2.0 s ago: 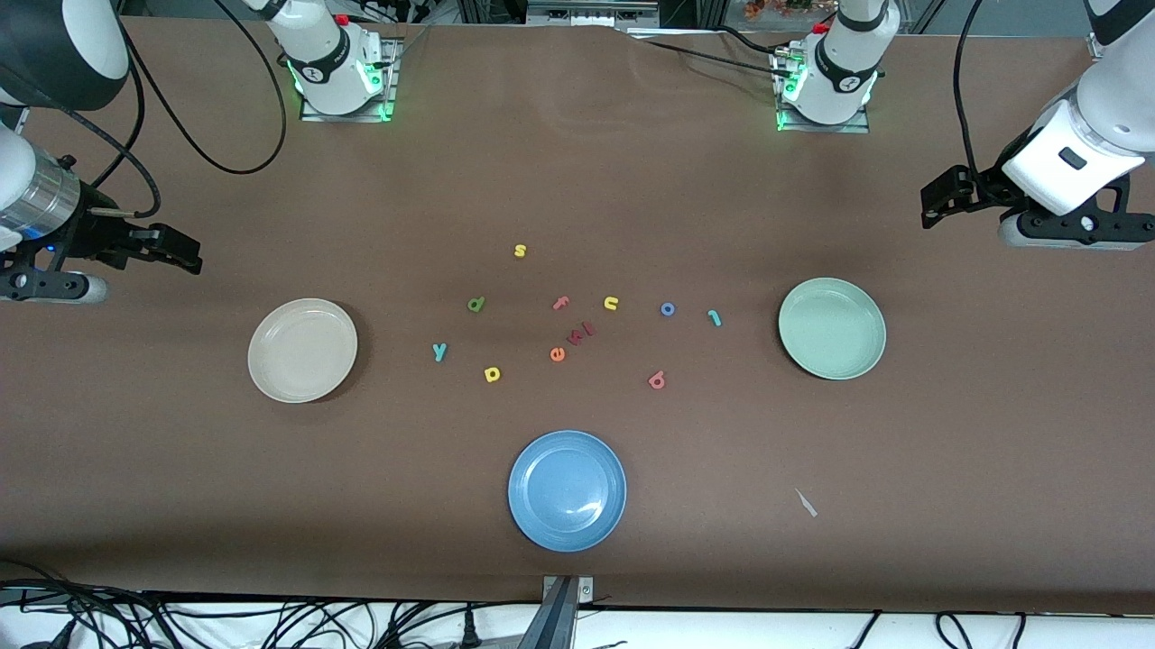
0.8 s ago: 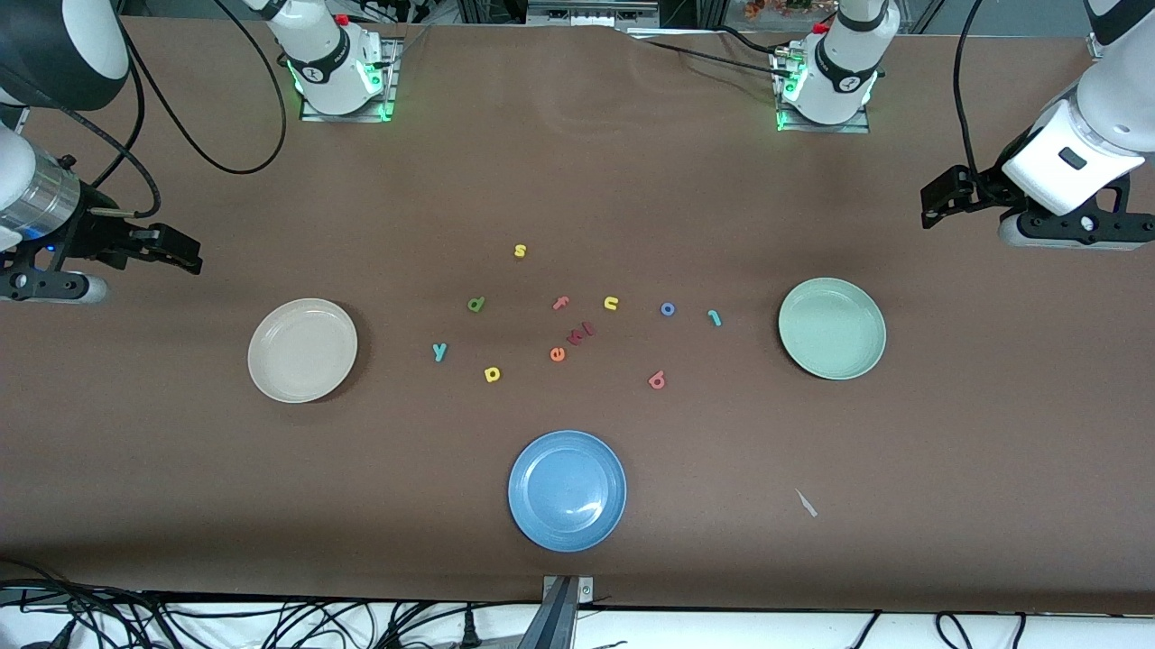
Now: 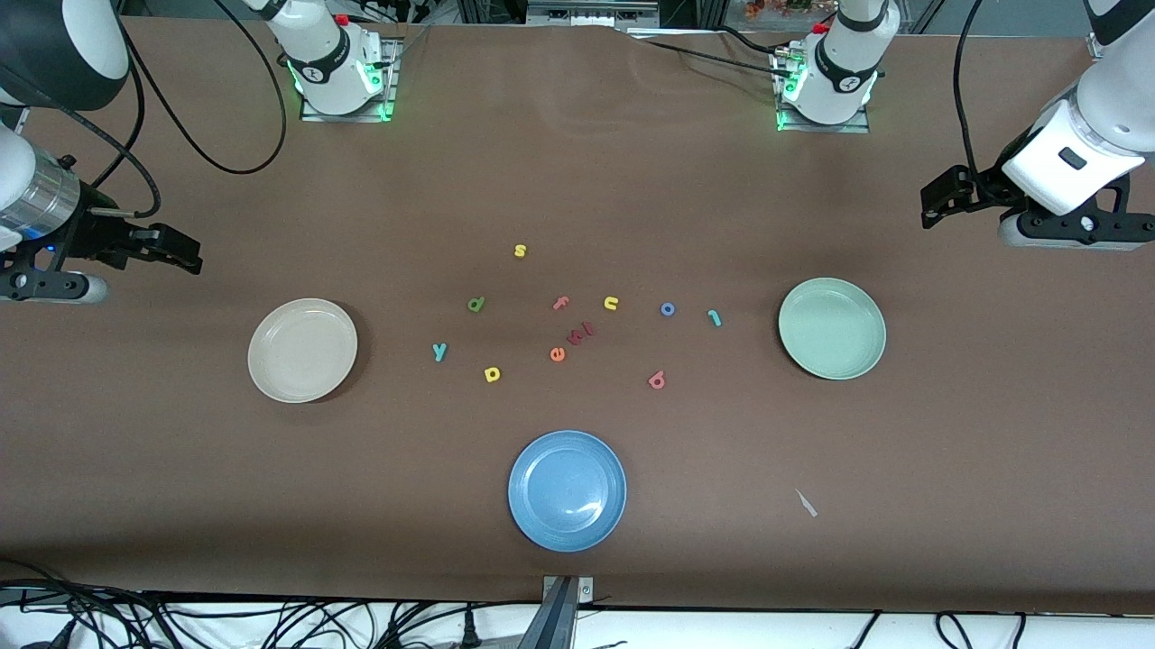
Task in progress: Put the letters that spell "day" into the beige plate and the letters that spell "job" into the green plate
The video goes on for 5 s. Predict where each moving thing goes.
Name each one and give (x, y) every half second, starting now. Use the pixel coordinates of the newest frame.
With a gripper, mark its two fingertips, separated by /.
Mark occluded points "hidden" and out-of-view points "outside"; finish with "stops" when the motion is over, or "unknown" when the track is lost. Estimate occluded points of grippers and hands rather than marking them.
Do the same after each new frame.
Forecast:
robot's left gripper: (925, 221)/(997, 224) (924, 221)/(996, 224) (924, 222)/(996, 225) (923, 222)/(995, 226) (923, 222)/(995, 226) (923, 222)/(995, 225) (923, 222)/(995, 225) (890, 220)/(961, 228) (829, 253)/(893, 261) (732, 305)/(789, 301) (682, 328)/(733, 322)
robot's right gripper: (129, 264)/(197, 268) (142, 267)/(209, 270) (212, 275)/(272, 275) (325, 298)/(382, 299) (375, 329)/(425, 329) (412, 341)/(460, 339) (417, 347)/(463, 345) (419, 344)/(459, 345) (421, 343)/(454, 345) stops

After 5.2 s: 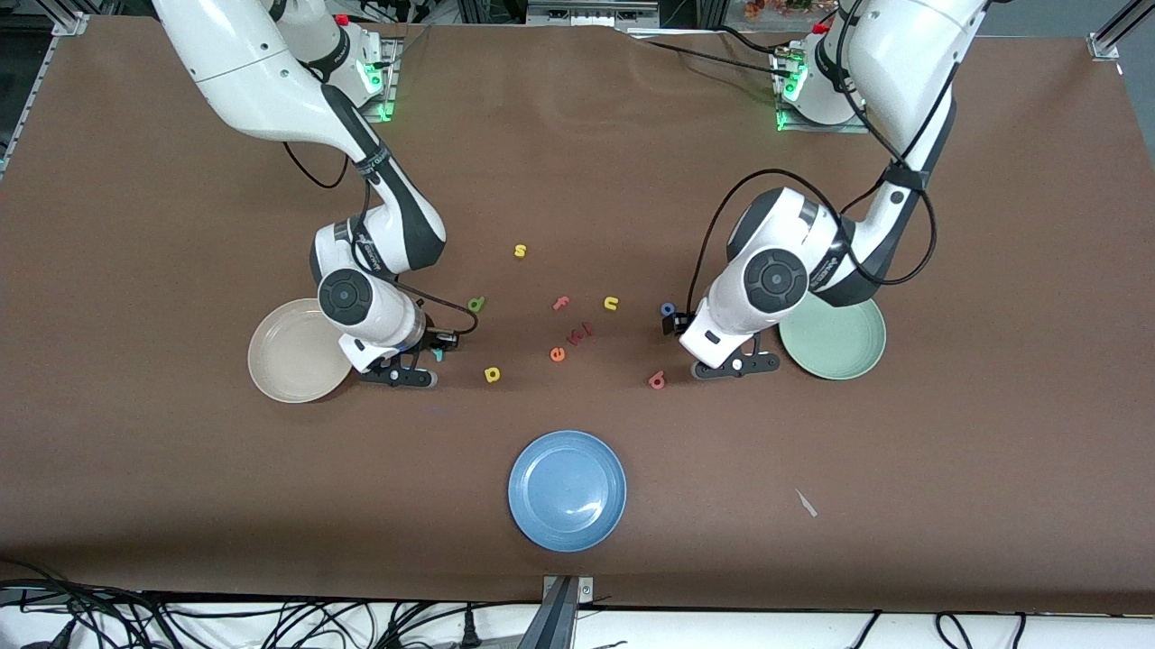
teal letter y: (439, 352) (437, 352) (410, 352) (384, 353) (361, 353) hidden hidden hidden hidden (303, 350) (303, 350)
robot's left gripper: (676, 329)/(726, 323) (687, 325)/(722, 317) (702, 323)/(729, 317) (705, 323)/(724, 318) (712, 322)/(716, 321) (719, 321)/(723, 320) (779, 315)/(784, 315) (861, 315)/(866, 316) (843, 315)/(847, 315) (834, 317)/(856, 319) (811, 311)/(860, 317)
robot's right gripper: (430, 345)/(444, 347) (432, 345)/(444, 347) (434, 346)/(446, 347) (417, 348)/(430, 349) (338, 343)/(351, 341) (285, 341)/(299, 337) (285, 338)/(325, 324) (336, 323)/(382, 316) (404, 298)/(449, 306) (442, 287)/(482, 306) (460, 283)/(498, 303)

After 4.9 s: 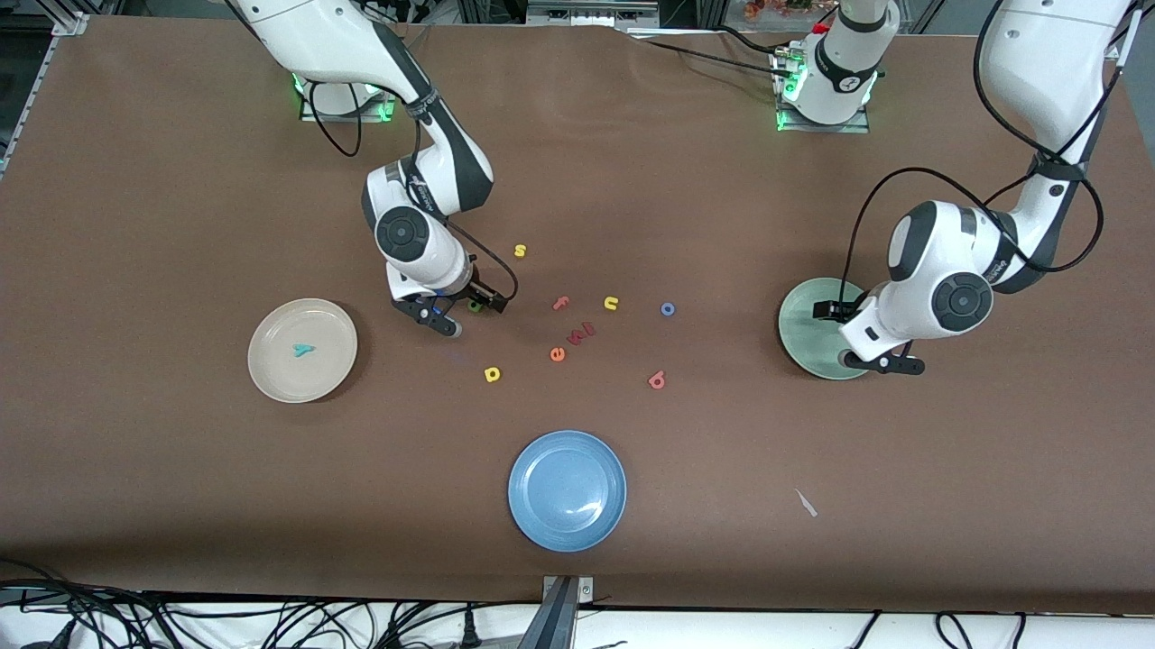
robot's left gripper: (821, 314)/(868, 319) (762, 301)/(813, 306) (692, 290)/(742, 289) (657, 294)/(700, 288) (648, 304)/(679, 298) (651, 309)/(678, 305) (655, 309)/(673, 306) (659, 309)/(670, 307) (682, 310)/(694, 308) (734, 314)/(747, 312) (783, 308)/(797, 308)
robot's right gripper: (457, 285)/(495, 305) (458, 286)/(494, 304) (463, 290)/(490, 305) (468, 294)/(488, 304) (467, 295)/(485, 305) (469, 298)/(483, 305) (471, 299)/(482, 304) (468, 301)/(479, 306) (410, 310)/(423, 313) (343, 325)/(357, 325) (295, 338)/(313, 334)

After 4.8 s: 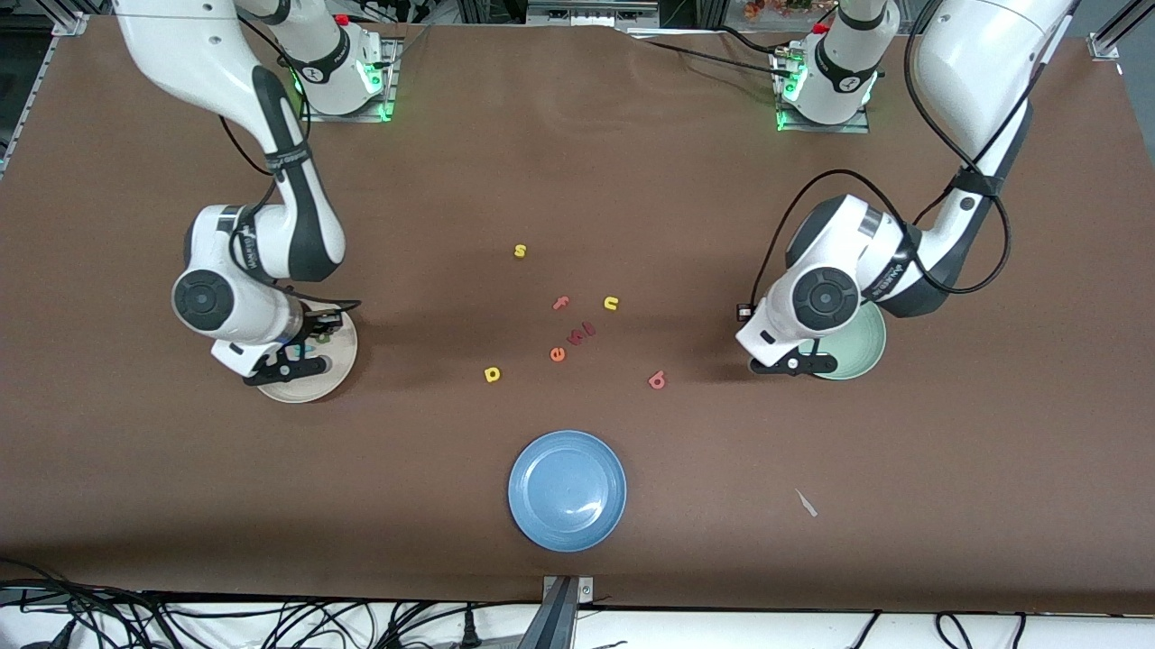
robot's left gripper: (763, 314)/(777, 313) (801, 307)/(814, 308) (810, 303)/(822, 304) (803, 301)/(836, 306) (791, 310)/(841, 320) (767, 308)/(820, 320) (724, 326)/(776, 342) (678, 350)/(727, 368) (652, 359)/(694, 383) (643, 364)/(682, 391) (642, 366)/(669, 390)
robot's right gripper: (314, 333)/(328, 330) (296, 340)/(331, 331) (325, 335)/(371, 331) (378, 330)/(425, 331) (421, 347)/(469, 343) (442, 358)/(490, 349) (457, 370)/(502, 356) (466, 371)/(507, 357) (473, 374)/(504, 361) stops

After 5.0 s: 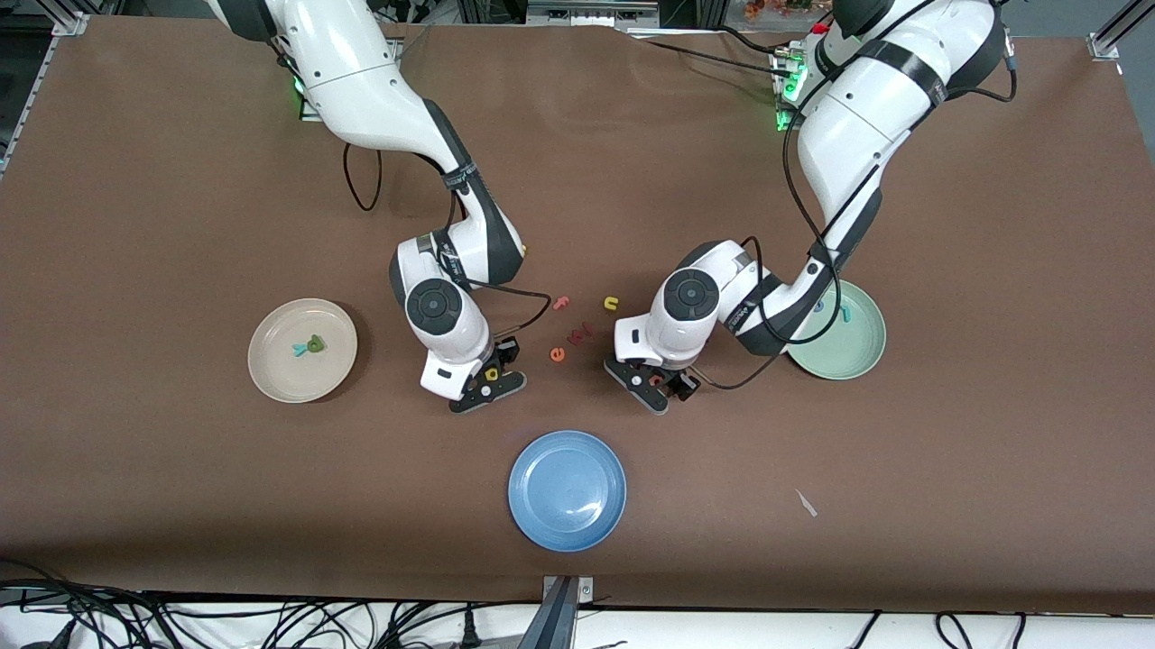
yellow letter d: (493, 373) (493, 373) (493, 373) (458, 383) hidden hidden hidden (314, 364) stops
red letter b: (657, 380) (657, 380) hidden hidden hidden hidden hidden hidden hidden hidden (810, 335)
robot's left gripper: (642, 366)/(670, 391) (652, 377)/(665, 389) (675, 392)/(685, 400) (740, 372)/(752, 380) (803, 350)/(816, 357) (808, 335)/(821, 341) (808, 334)/(820, 340) (800, 330)/(830, 344) (809, 320)/(857, 343) (825, 302)/(883, 322) (874, 279)/(942, 296)
robot's right gripper: (480, 376)/(500, 367) (484, 375)/(498, 369) (486, 374)/(499, 369) (452, 381)/(466, 376) (369, 378)/(384, 375) (295, 354)/(311, 352) (295, 358)/(338, 352) (288, 361)/(338, 353) (301, 354)/(352, 345) (258, 329)/(315, 315) (152, 261)/(217, 250)

